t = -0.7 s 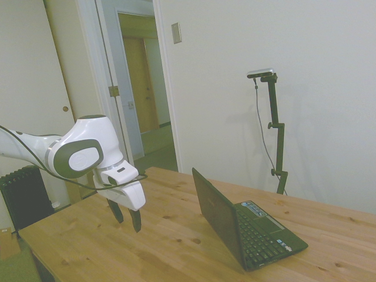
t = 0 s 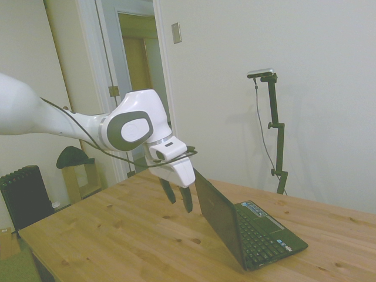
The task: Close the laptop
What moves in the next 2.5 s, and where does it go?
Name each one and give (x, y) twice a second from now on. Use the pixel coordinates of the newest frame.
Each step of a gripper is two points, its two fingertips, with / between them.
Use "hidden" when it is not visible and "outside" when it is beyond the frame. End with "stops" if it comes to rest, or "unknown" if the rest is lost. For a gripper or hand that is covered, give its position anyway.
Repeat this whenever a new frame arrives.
black laptop: (244, 227) (244, 227) (245, 227) (247, 226) (251, 225) (255, 225)
gripper: (186, 211)/(171, 203) (205, 201)/(193, 192) (212, 198)/(202, 190) (218, 197)/(213, 191) (247, 204)/(247, 203) (278, 220)/(278, 220)

